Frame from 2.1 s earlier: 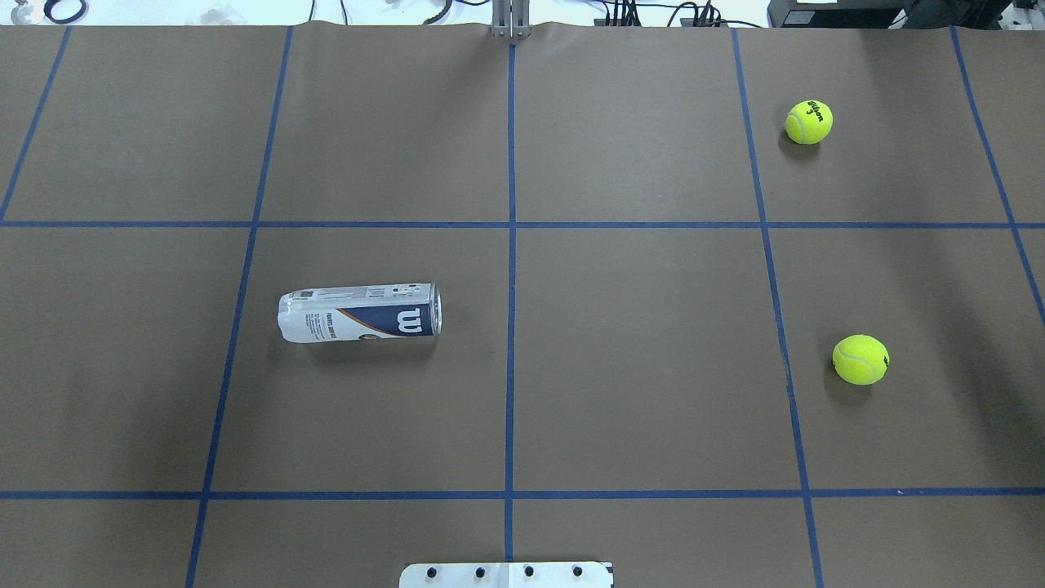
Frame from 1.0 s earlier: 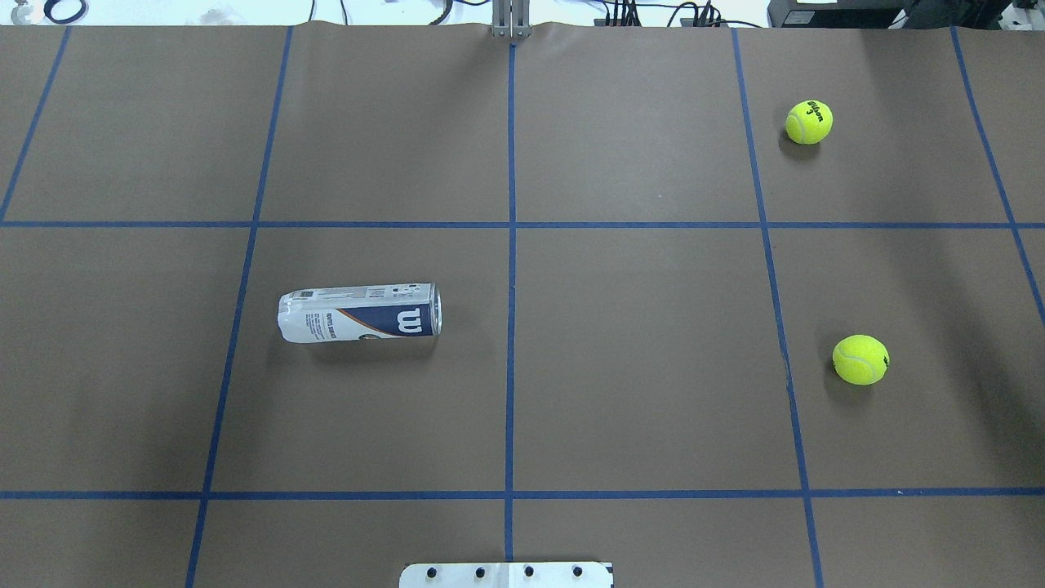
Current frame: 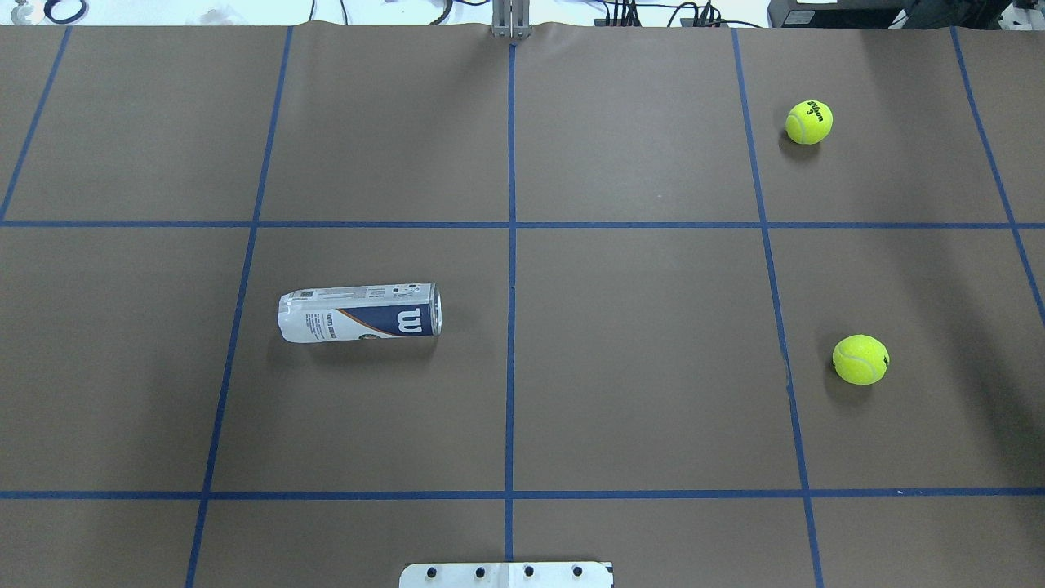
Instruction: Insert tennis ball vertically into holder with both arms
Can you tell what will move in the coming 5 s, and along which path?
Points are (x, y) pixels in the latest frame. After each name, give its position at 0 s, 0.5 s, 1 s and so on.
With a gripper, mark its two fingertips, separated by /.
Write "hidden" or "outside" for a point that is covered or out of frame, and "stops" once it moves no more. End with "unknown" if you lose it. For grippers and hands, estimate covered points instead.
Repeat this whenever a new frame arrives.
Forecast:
robot's left gripper: outside outside/(36, 151) (137, 115)/(178, 143) (300, 175)/(334, 218) (378, 249)/(397, 306) (417, 245)/(430, 305) (426, 242)/(435, 305) (424, 256)/(428, 319) (431, 273)/(431, 335) (441, 275)/(441, 336) (443, 271)/(443, 331)

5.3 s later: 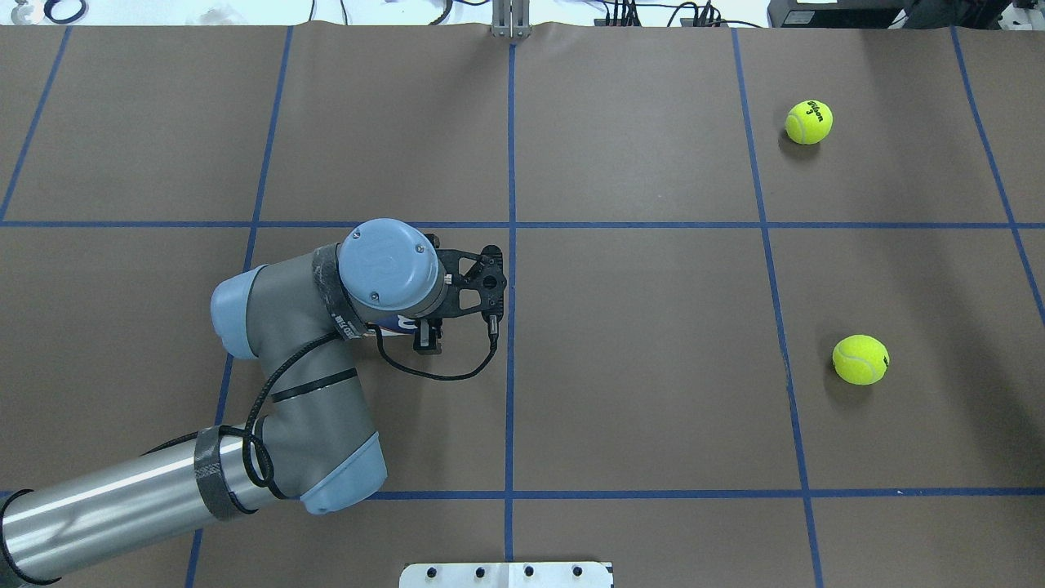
white and blue tennis ball can: (361, 310) (361, 310) (361, 310) (364, 306) (367, 300) hidden (487, 220) (504, 204) (522, 188) (529, 184) (527, 193)
robot's left gripper: (438, 272)/(438, 332) (433, 278)/(433, 337) (434, 279)/(434, 338) (434, 281)/(434, 337) (441, 275)/(441, 326) (473, 223)/(481, 276) (506, 164)/(537, 218) (517, 139)/(562, 186) (514, 119)/(564, 159) (512, 129)/(562, 164) (509, 139)/(557, 172)
robot's right gripper: outside outside outside outside outside outside outside (1025, 193)/outside (997, 202)/outside (972, 206)/(1031, 201) (952, 212)/(1011, 208)

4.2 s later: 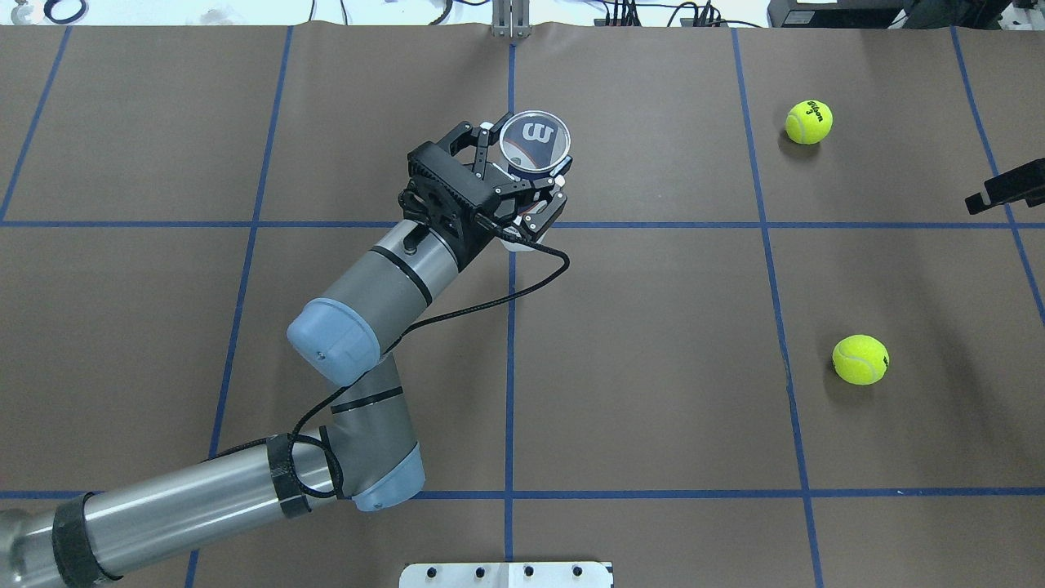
white and blue tennis ball can: (531, 180) (528, 188) (525, 197) (523, 206) (518, 211) (514, 214) stops
robot's left gripper: (513, 121)/(564, 159) (509, 134)/(558, 166) (509, 146)/(557, 179) (505, 155)/(551, 187) (500, 161)/(549, 195) (495, 164)/(544, 198) (495, 170)/(544, 205) stops
robot's right gripper: (988, 205)/outside (961, 209)/(1020, 204) (947, 214)/(1007, 210) (943, 215)/(1002, 211) (936, 218)/(996, 215) (930, 220)/(989, 218) (927, 222)/(987, 220) (900, 242)/(960, 242) (854, 336)/(916, 331) (864, 370)/(927, 360) (844, 364)/(906, 355)

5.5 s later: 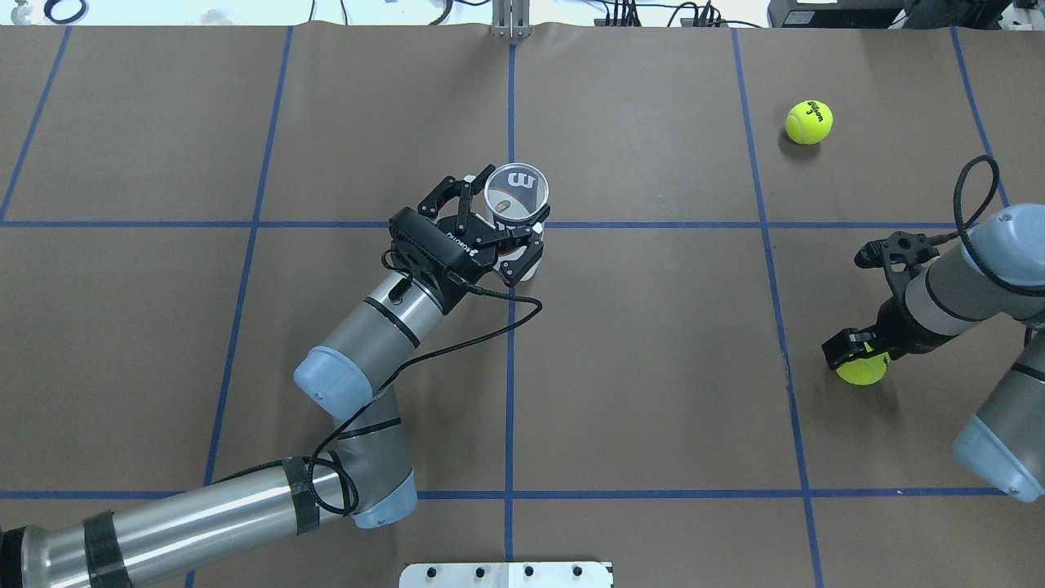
yellow tennis ball: (860, 359) (835, 348) (739, 282) (675, 223) (623, 190) (573, 159) (553, 161) (533, 163) (526, 166) (525, 172) (524, 181)
robot's right gripper: (844, 366)/(897, 358) (832, 360)/(876, 353) (714, 279)/(762, 280) (648, 220)/(701, 227) (596, 186)/(649, 200) (542, 152)/(596, 170) (508, 144)/(558, 164) (500, 153)/(550, 173) (499, 161)/(549, 180) stops

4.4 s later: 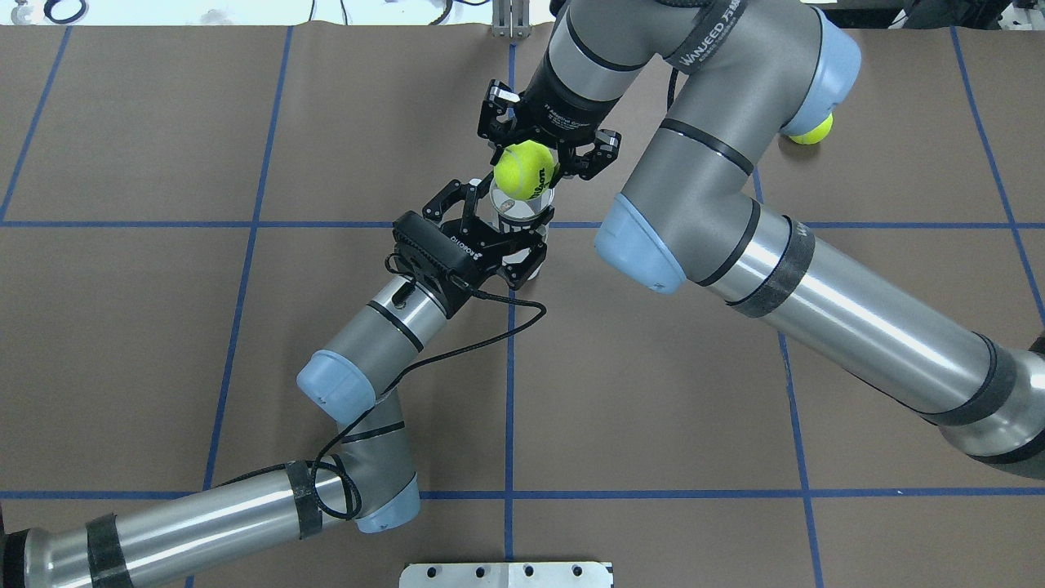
yellow tennis ball: (526, 170) (524, 179) (523, 188) (522, 189) (520, 240) stops
robot's right gripper: (498, 163)/(548, 182) (497, 165)/(548, 184) (489, 159)/(559, 185) (487, 158)/(558, 184) (487, 159)/(558, 185) (522, 154)/(593, 181) (585, 129)/(654, 155) (678, 121)/(745, 136) (759, 98)/(822, 108) (806, 98)/(867, 102) (802, 105)/(861, 107)

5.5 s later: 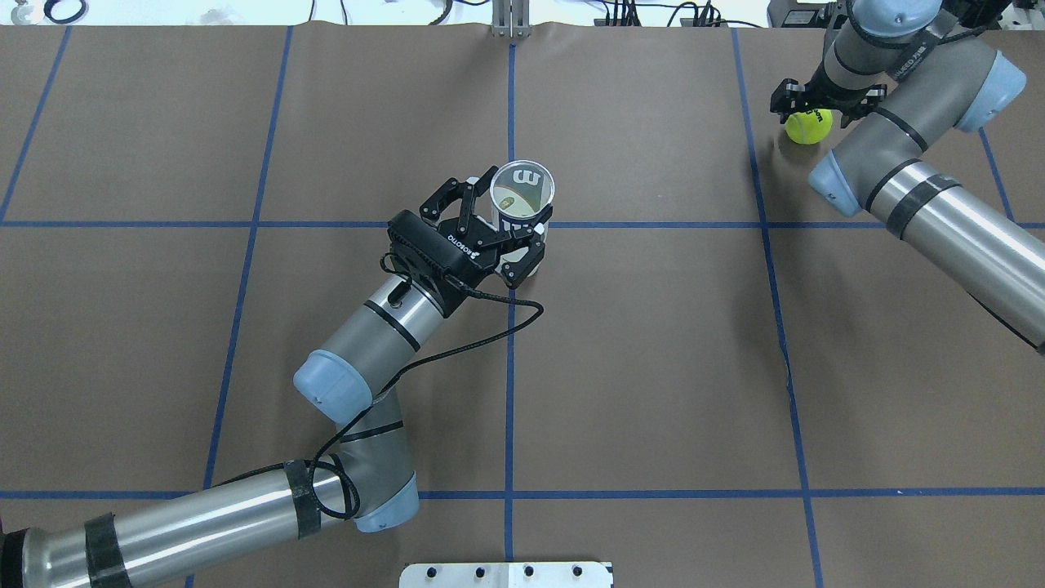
yellow tennis ball with black logo: (808, 122) (810, 122) (761, 119) (708, 116) (604, 151) (532, 162) (527, 172) (521, 181) (519, 185) (522, 210) (520, 223)
robot's right gripper: (798, 117)/(856, 120) (804, 121)/(845, 124) (774, 100)/(818, 104) (689, 109)/(734, 127) (573, 148)/(619, 174) (507, 154)/(553, 183) (497, 165)/(544, 193) (496, 175)/(542, 203) (495, 176)/(542, 203) (487, 166)/(552, 205) (494, 156)/(559, 195)

